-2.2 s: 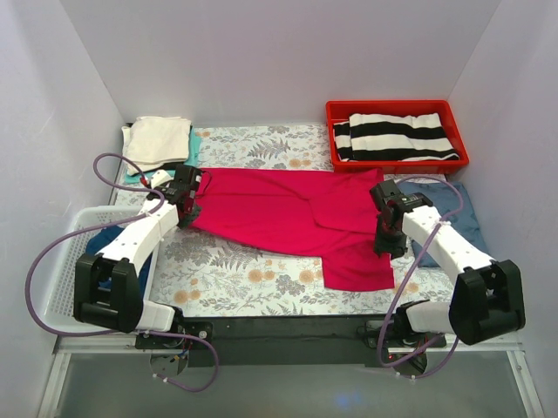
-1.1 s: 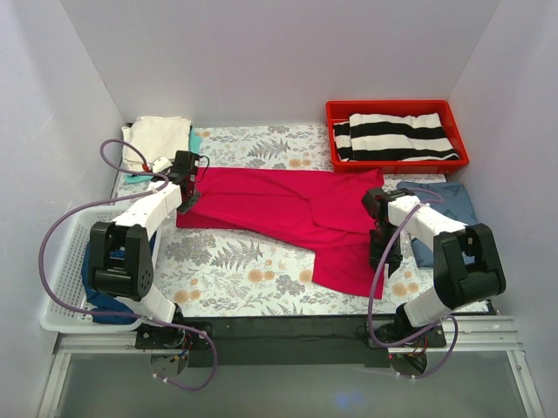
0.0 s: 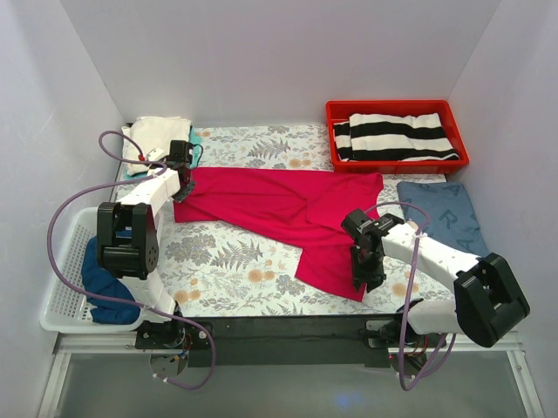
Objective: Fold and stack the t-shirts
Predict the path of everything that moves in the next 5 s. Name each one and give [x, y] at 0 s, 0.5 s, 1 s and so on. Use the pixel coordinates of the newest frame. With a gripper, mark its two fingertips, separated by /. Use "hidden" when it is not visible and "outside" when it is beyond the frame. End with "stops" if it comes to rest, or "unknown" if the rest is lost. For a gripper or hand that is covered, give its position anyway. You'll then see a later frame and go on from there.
red t-shirt: [295, 216] [295, 216] [295, 216] [294, 216] [292, 216] [289, 216] [286, 208] [283, 201] [279, 197] stops
robot's left gripper: [180, 197]/[182, 196] [181, 198]/[182, 197] [180, 200]/[181, 198] [182, 226]/[183, 225] [179, 240]/[181, 239] [180, 245]/[181, 243] [184, 210]/[185, 208] [185, 201]/[187, 200] [183, 197]/[184, 196] [181, 185]/[188, 180] [183, 198]/[191, 192]
robot's right gripper: [358, 290]/[366, 291] [355, 299]/[364, 299] [356, 301]/[356, 301] [365, 282]/[365, 282] [383, 273]/[383, 273] [386, 247]/[386, 247] [390, 212]/[390, 212] [383, 188]/[383, 188] [377, 173]/[377, 173] [370, 171]/[375, 171] [368, 190]/[372, 191]

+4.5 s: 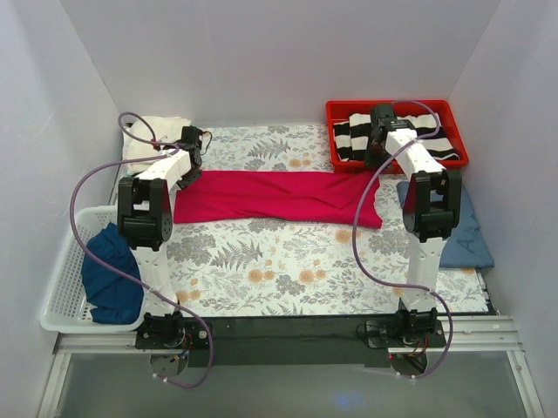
red t-shirt: [279, 196] [279, 196] [279, 197] [286, 205] [298, 219] stops
robot's left gripper: [182, 188]/[188, 183] [181, 192]/[189, 186] [191, 217]/[198, 211] [190, 221]/[196, 216] [187, 243]/[192, 238] [190, 224]/[195, 220] [192, 222]/[197, 217] [192, 222]/[197, 218] [192, 221]/[197, 217] stops
robot's right gripper: [370, 170]/[375, 171] [369, 186]/[374, 187] [356, 203]/[360, 204] [362, 223]/[363, 223] [389, 245]/[389, 245] [373, 218]/[378, 219] [362, 236]/[370, 238] [361, 236]/[367, 238] [362, 236]/[362, 236] [354, 208]/[354, 208] [340, 199]/[340, 199]

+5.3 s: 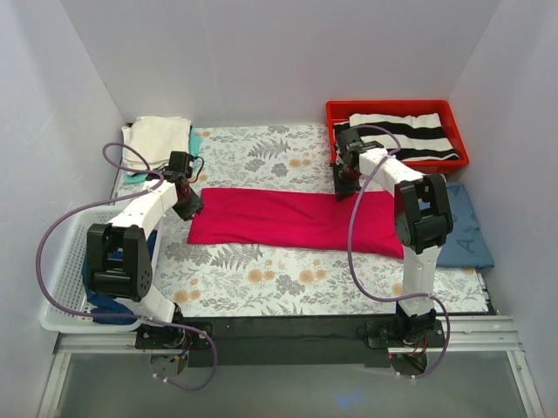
red t-shirt: [298, 220] [298, 220] [298, 220] [295, 230] [292, 234] [264, 230] [245, 227] [243, 226] [243, 226] [242, 226] [235, 214]
robot's left gripper: [192, 217]/[197, 213] [197, 208]/[203, 204] [215, 221]/[222, 219] [208, 249]/[215, 245] [200, 271]/[206, 266] [200, 234]/[207, 229] [201, 223]/[208, 218] [232, 185]/[240, 182] [269, 177]/[278, 176] [282, 180]/[291, 180] [275, 155]/[287, 153]
robot's right gripper: [338, 200]/[338, 200] [328, 191]/[332, 191] [302, 189]/[306, 188] [314, 195]/[317, 194] [338, 208]/[341, 207] [315, 201]/[318, 200] [264, 190]/[266, 189] [279, 153]/[282, 152] [315, 153]/[320, 152] [328, 180]/[332, 179] [322, 192]/[325, 191]

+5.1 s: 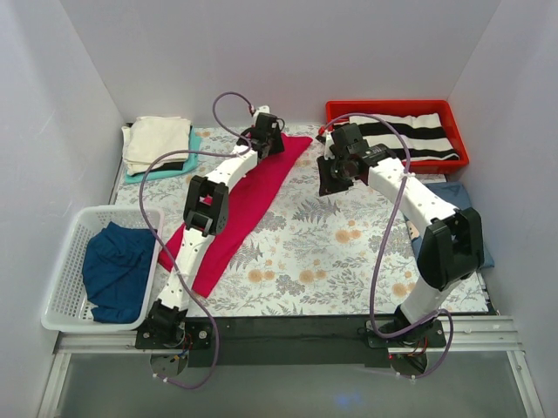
red t-shirt: [234, 212] [229, 204] [226, 203] [223, 203] [227, 205] [248, 217] [258, 226] stops
robot's left gripper: [267, 150]/[279, 147] [230, 121]/[248, 114] [193, 83]/[217, 72] [174, 120]/[197, 108] [160, 119]/[182, 105] [179, 128]/[199, 116] [198, 150]/[217, 139] [213, 218]/[230, 207] [210, 273]/[221, 264] [215, 280]/[222, 275] [232, 292]/[238, 290]
robot's right gripper: [320, 194]/[323, 193] [285, 203]/[288, 201] [235, 262]/[237, 259] [218, 276]/[219, 273] [232, 279]/[233, 276] [277, 290]/[278, 288] [284, 275]/[287, 271] [303, 234]/[309, 232] [305, 258]/[311, 256] [298, 267]/[303, 265] [299, 270]/[304, 267]

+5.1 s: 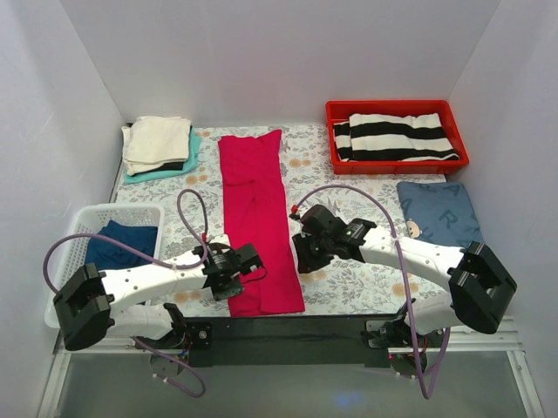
red t-shirt: [258, 226] [258, 226] [258, 226] [258, 226] [258, 226] [258, 226] [257, 225] [255, 215] [253, 199] [253, 190] [254, 186]
robot's left gripper: [227, 295]/[234, 293] [215, 304]/[225, 301] [227, 303]/[238, 299] [224, 309]/[235, 305] [231, 310]/[242, 306] [232, 311]/[235, 310] [227, 310]/[229, 309] [230, 287]/[232, 286] [227, 238]/[229, 237] [234, 196]/[236, 195] [227, 186]/[229, 185]
robot's right gripper: [299, 270]/[304, 268] [295, 277]/[302, 272] [297, 288]/[304, 284] [295, 299]/[303, 296] [292, 306]/[300, 302] [290, 305]/[290, 305] [298, 308]/[298, 308] [283, 278]/[283, 278] [278, 220]/[278, 220] [278, 189]/[278, 189] [280, 180]/[280, 180]

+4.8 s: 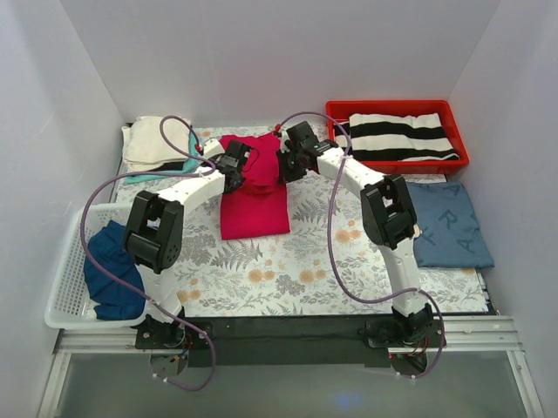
red t-shirt: [254, 186] [254, 185] [254, 185] [254, 185] [254, 185] [254, 185] [253, 185] [253, 186] [253, 189] [255, 197] [255, 203]
robot's left gripper: [229, 186]/[231, 185] [219, 179]/[227, 173] [220, 183]/[231, 175] [222, 222]/[235, 212] [222, 227]/[234, 218] [221, 233]/[232, 224] [223, 230]/[233, 223] [225, 229]/[233, 223] [230, 229]/[232, 228] [224, 232]/[226, 231] [217, 236]/[219, 234]
robot's right gripper: [279, 183]/[279, 183] [284, 166]/[287, 166] [293, 183]/[298, 182] [291, 205]/[296, 203] [289, 212]/[292, 211] [288, 218]/[293, 217] [283, 225]/[287, 223] [280, 224]/[285, 223] [281, 227]/[281, 227] [291, 244]/[291, 244] [289, 241]/[289, 241]

